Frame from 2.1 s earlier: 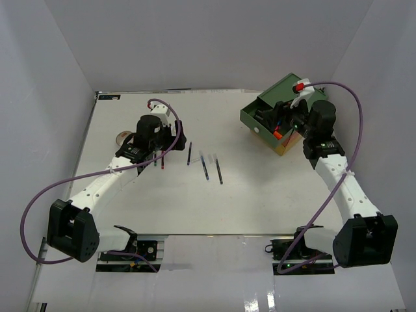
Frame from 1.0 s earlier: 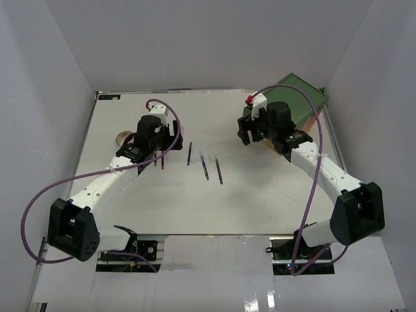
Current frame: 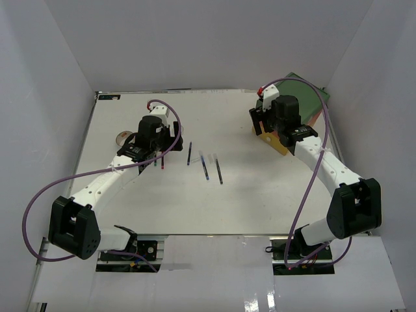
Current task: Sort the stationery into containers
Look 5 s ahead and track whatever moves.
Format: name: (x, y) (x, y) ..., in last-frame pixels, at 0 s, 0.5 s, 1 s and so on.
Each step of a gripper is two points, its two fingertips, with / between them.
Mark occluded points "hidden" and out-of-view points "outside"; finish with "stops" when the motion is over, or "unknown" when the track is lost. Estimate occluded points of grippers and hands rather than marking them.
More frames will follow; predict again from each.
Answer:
robot's right gripper: (255, 122)/(272, 114) (257, 122)/(275, 113) (248, 125)/(266, 114) (254, 137)/(267, 128) (260, 135)/(272, 125) (260, 135)/(272, 126) (261, 137)/(272, 127) (262, 135)/(271, 127) (261, 136)/(265, 133) (263, 127)/(267, 123) (266, 130)/(269, 126)

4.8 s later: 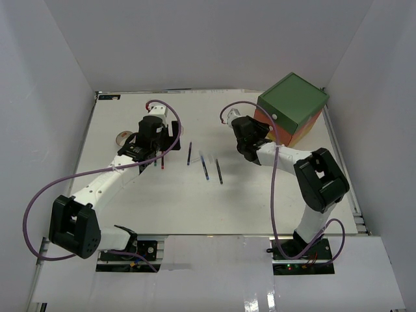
robot's right gripper: (264, 129)/(267, 125) (268, 130)/(271, 126) (268, 129)/(271, 124) (266, 131)/(270, 125) (267, 130)/(270, 125) (271, 129)/(272, 125) (271, 129)/(272, 126) (270, 129)/(271, 127) (262, 133)/(262, 133) (259, 140)/(261, 136) (262, 134)/(266, 130)

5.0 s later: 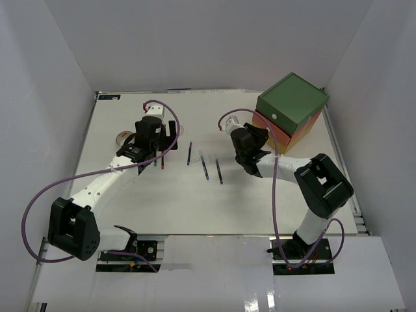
robot's right gripper: (262, 134)/(266, 130) (265, 135)/(270, 130) (265, 132)/(269, 127) (268, 130)/(274, 125) (270, 134)/(276, 129) (272, 136)/(279, 130) (275, 139)/(283, 133) (279, 139)/(288, 134) (280, 141)/(288, 136) (282, 141)/(288, 137) (283, 138)/(285, 136)

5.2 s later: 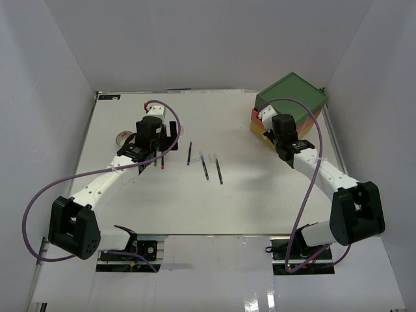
orange drawer: (283, 120) (281, 120) (280, 121) (275, 122) (270, 124) (265, 126) stops
robot's right gripper: (282, 137)/(284, 136) (278, 138)/(279, 137) (275, 139)/(275, 138) (269, 140)/(269, 140) (263, 143)/(263, 143) (257, 146)/(259, 145) (250, 151)/(260, 140) (220, 155)/(235, 139) (212, 169)/(225, 162) (218, 169)/(220, 168) (226, 155)/(226, 155)

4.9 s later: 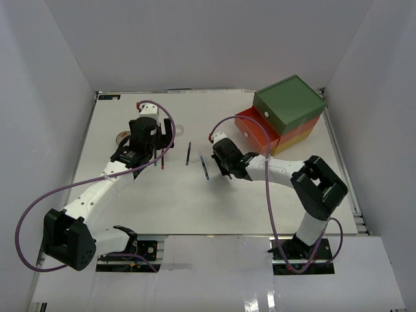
black pen: (223, 167) hidden hidden (257, 135) (257, 135) (257, 135) (257, 135) hidden hidden hidden hidden
blue pen: (204, 166) (204, 166) (204, 166) (204, 166) hidden hidden hidden (236, 132) hidden hidden hidden
purple pen: (188, 153) (188, 153) (188, 153) (188, 153) (188, 153) (186, 152) stops
clear pen cap: (196, 160) (196, 160) (196, 160) (196, 160) hidden hidden (180, 168) stops
robot's left gripper: (147, 135)/(169, 135) (147, 136)/(169, 135) (148, 136)/(169, 135) (148, 136)/(169, 135) (147, 136)/(169, 135) (147, 136)/(168, 135) (147, 136)/(168, 135) (147, 136)/(168, 135) (147, 136)/(169, 136) (145, 143)/(165, 141) (142, 152)/(159, 148)
robot's right gripper: (223, 166)/(223, 165) (252, 127)/(253, 127) (250, 126)/(259, 120) (212, 154)/(223, 147) (202, 179)/(210, 174) (205, 174)/(206, 173) (208, 164)/(209, 164) (253, 131)/(254, 130) (252, 136)/(265, 130) (248, 135)/(268, 125) (239, 158)/(257, 149)

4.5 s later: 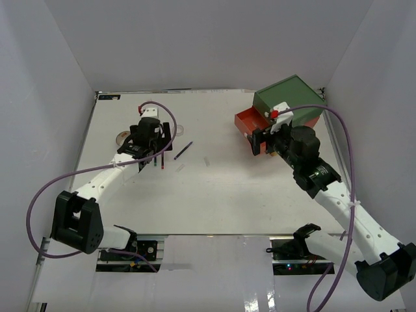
green pen: (155, 153) (155, 153) (155, 153) (155, 153) (156, 149) (173, 141) (183, 142) (186, 142) stops
robot's left gripper: (145, 143)/(165, 141) (142, 152)/(159, 148) (148, 151)/(159, 149) (153, 149)/(155, 149) (156, 142)/(156, 141) (177, 129)/(177, 129) (185, 133)/(185, 134) (187, 136)/(188, 136) stops
robot's right gripper: (248, 135)/(268, 125) (239, 158)/(257, 149) (239, 158)/(256, 148) (238, 158)/(256, 148) (236, 161)/(252, 150) (222, 157)/(235, 143) (196, 166)/(204, 150) (183, 155)/(191, 139) (180, 152)/(185, 140) (181, 149)/(183, 143) (181, 148)/(182, 147)

